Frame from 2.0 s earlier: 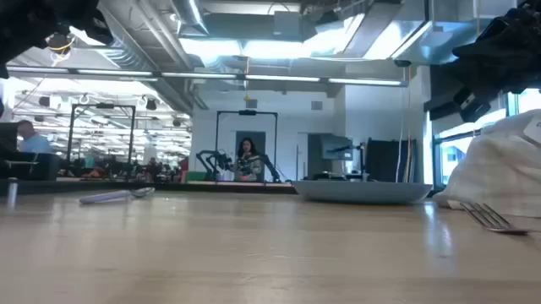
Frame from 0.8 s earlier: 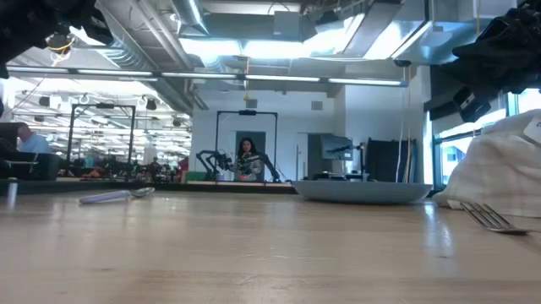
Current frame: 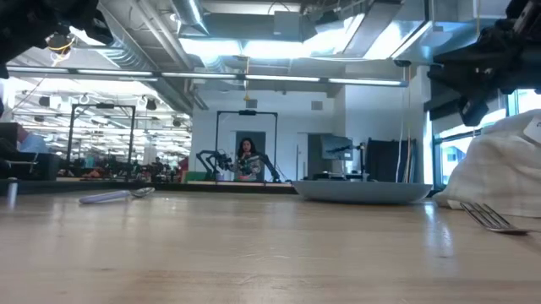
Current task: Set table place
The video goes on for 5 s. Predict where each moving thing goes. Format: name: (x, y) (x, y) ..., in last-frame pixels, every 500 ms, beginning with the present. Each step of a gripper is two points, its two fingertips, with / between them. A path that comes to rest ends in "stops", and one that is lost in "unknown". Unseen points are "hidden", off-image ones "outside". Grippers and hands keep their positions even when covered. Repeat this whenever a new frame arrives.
robot's right gripper: (436, 58)/(430, 71) (436, 34)/(430, 48) outside outside outside (354, 34)/(355, 41) (342, 123)/(346, 126) (337, 152)/(342, 155) (336, 168)/(341, 169) (332, 174)/(337, 174) (330, 183)/(336, 183)

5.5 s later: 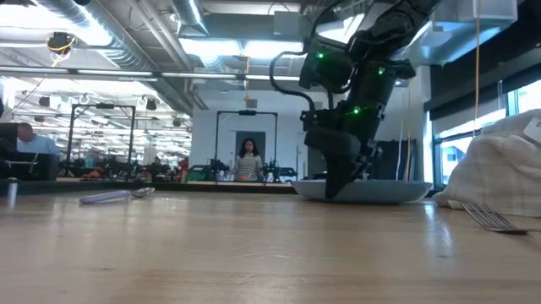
light blue plate: (362, 191) (310, 160) (242, 98) (254, 142) (242, 175) (242, 189) (242, 195) stops
robot's right gripper: (332, 198)/(335, 197) (305, 159)/(305, 159) (257, 80)/(257, 80) (299, 131)/(298, 130) (279, 173)/(279, 173) (274, 199)/(271, 197) (265, 195)/(261, 193) (259, 78)/(257, 93) (265, 86)/(265, 92) (268, 78)/(268, 87) (260, 69)/(269, 83)

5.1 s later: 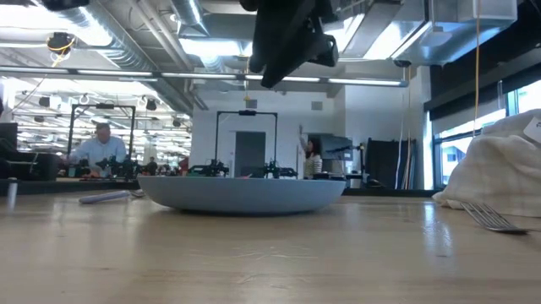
pink bowl: hidden hidden hidden hidden hidden hidden hidden hidden hidden (69, 67) (189, 89)
robot's left gripper: outside outside outside outside outside outside outside outside outside (116, 73)/(116, 73) (222, 104)/(222, 103)
robot's right gripper: (255, 66)/(266, 81) (183, 8)/(199, 33) outside/(180, 12) outside outside outside outside outside outside outside outside

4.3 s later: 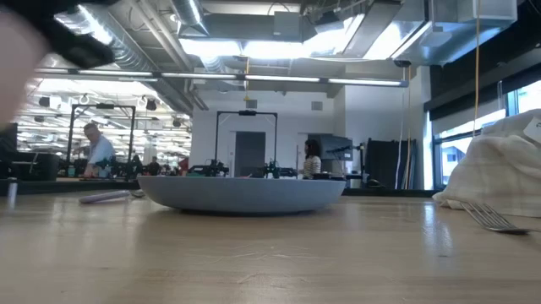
pink bowl: (0, 69) (172, 63) (214, 128) (236, 158) (246, 163) (253, 162) stops
robot's left gripper: (14, 92)/(13, 91) (195, 85)/(195, 85) (227, 145)/(227, 145) (232, 153)/(232, 152) (247, 147)/(249, 144) (273, 113)/(276, 106) (269, 68)/(271, 61) (205, 53)/(204, 45) (138, 30)/(133, 20) (133, 16)/(128, 8) (138, 18)/(134, 12)

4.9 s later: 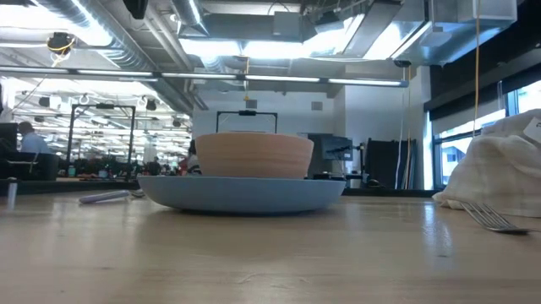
fork with orange handle: (534, 226) (534, 226) (534, 226) (534, 226) (534, 226) (530, 226) (527, 225) (527, 225) (527, 225) (526, 226) (505, 165)
robot's left gripper: (138, 18)/(134, 12) (141, 21)/(136, 13) (148, 28)/(143, 18) (148, 27)/(143, 19) (148, 28)/(143, 19) (148, 28)/(143, 18) (148, 28)/(144, 18) stops
robot's right gripper: outside outside outside outside outside outside (492, 243)/(534, 249) (536, 259)/outside outside outside (488, 176)/(497, 177)

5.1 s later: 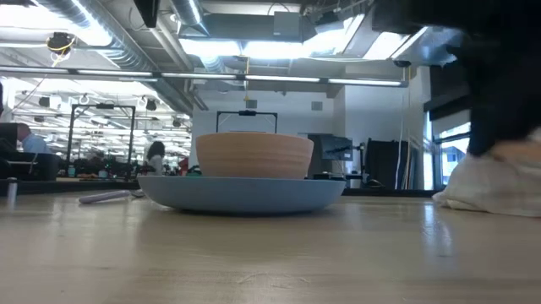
light blue plate: (242, 195) (242, 195) (242, 195) (242, 195) (237, 195) (231, 194) stops
pink bowl: (254, 161) (254, 161) (254, 161) (254, 161) (249, 162) (243, 162) stops
fork with orange handle: (500, 150) (467, 142) (433, 133) (399, 125) (400, 157) (400, 189) (401, 209) stops
robot's left gripper: (151, 27)/(148, 17) (146, 27)/(142, 17) (142, 19)/(137, 8) (133, 4)/outside (133, 4)/outside (133, 4)/outside (139, 7)/outside (136, 7)/outside (74, 80)/(85, 82) (103, 164)/(118, 164) (105, 179)/(120, 179)
robot's right gripper: (481, 150)/(489, 151) (403, 58)/(409, 59) (372, 73)/(377, 73) (380, 135)/(386, 134) (391, 187)/(396, 187) (387, 208)/(399, 207) (386, 181)/(412, 176) (337, 50)/(361, 54) outside stops

